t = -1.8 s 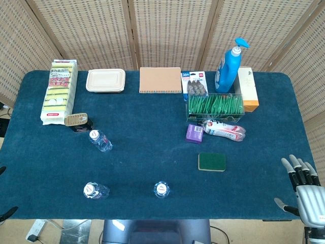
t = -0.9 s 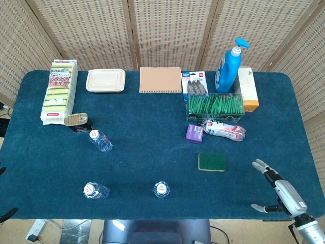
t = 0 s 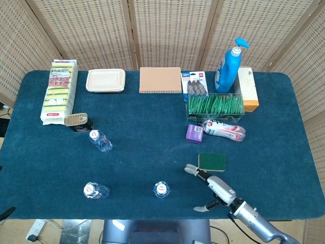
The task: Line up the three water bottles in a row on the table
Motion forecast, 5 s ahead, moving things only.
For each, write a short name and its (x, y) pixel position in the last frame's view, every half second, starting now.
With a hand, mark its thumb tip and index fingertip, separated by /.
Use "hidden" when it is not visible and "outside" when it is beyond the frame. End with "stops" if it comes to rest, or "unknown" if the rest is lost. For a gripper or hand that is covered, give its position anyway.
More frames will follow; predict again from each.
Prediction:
clear water bottle with white cap: (161, 190) (161, 190) (161, 191) (163, 192) (168, 170) (180, 152) (189, 153) (185, 156) stops
left robot hand: (15, 207)/(2, 167) (13, 206)/(1, 167) (11, 206)/(0, 167) (10, 206)/(0, 167) (11, 206)/(0, 167) (11, 206)/(0, 167) (13, 207)/(0, 167) (14, 207)/(0, 168) (12, 208)/(0, 168) (18, 209)/(12, 168) (54, 208)/(57, 168)
right robot hand: (194, 208)/(184, 169) (174, 206)/(167, 168) (162, 203)/(155, 174) (160, 201)/(156, 181) (163, 179)/(162, 162) (174, 160)/(176, 144) (183, 161)/(184, 144) (186, 164)/(185, 136) (196, 172)/(195, 135) (232, 193)/(232, 150) (257, 204)/(264, 162)

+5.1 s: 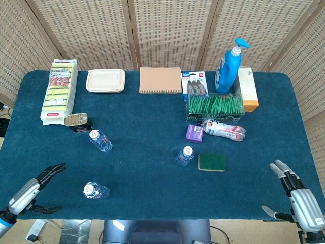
clear water bottle with white cap: (96, 191) (96, 191) (95, 190) (104, 180) (125, 157) (153, 154) (159, 154) stops
left robot hand: (61, 208)/(66, 168) (90, 207)/(97, 168) (104, 196)/(108, 182) (114, 185)/(114, 176) (136, 162)/(135, 153) (163, 160)/(163, 148) (168, 161)/(171, 142) (170, 162)/(175, 136) (167, 163)/(170, 130) (159, 163)/(161, 126) (139, 158)/(138, 117)
right robot hand: (262, 206)/(270, 165) (262, 208)/(270, 165) (262, 208)/(270, 165) (263, 208)/(272, 166) (264, 208)/(274, 164) (265, 206)/(275, 163) (266, 207)/(276, 163) (267, 207)/(277, 163) (266, 208)/(277, 164) (265, 209)/(275, 165) (262, 212)/(270, 168)

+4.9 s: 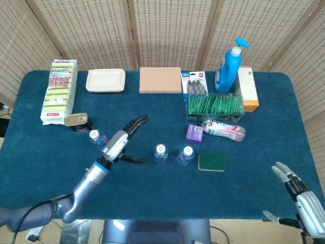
clear water bottle with white cap: (101, 141) (101, 141) (101, 141) (101, 141) (101, 141) (101, 140) (105, 142) (125, 149) (137, 151) (141, 151) (140, 151)
left robot hand: (147, 160)/(149, 119) (106, 147)/(97, 106) (90, 146)/(79, 109) (101, 150)/(92, 119) (108, 147)/(103, 124) (109, 141)/(108, 130) (114, 142)/(116, 138) (134, 151)/(137, 146) (146, 153)/(148, 148) (150, 153)/(152, 148) (150, 154)/(154, 138)
right robot hand: (263, 211)/(272, 167) (259, 214)/(265, 169) (256, 215)/(262, 171) (255, 215)/(261, 170) (256, 214)/(261, 170) (256, 213)/(262, 169) (256, 213)/(262, 169) (256, 213)/(262, 169) (257, 212)/(263, 168) stops

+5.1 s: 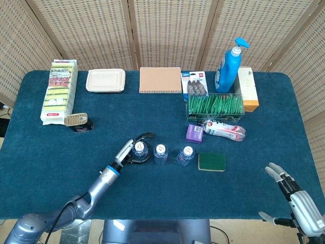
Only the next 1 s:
left robot hand: (150, 155)/(155, 136) (148, 161)/(147, 128) (127, 163)/(127, 125)
right robot hand: (259, 212)/(265, 168) (258, 213)/(265, 169) (256, 217)/(260, 172)

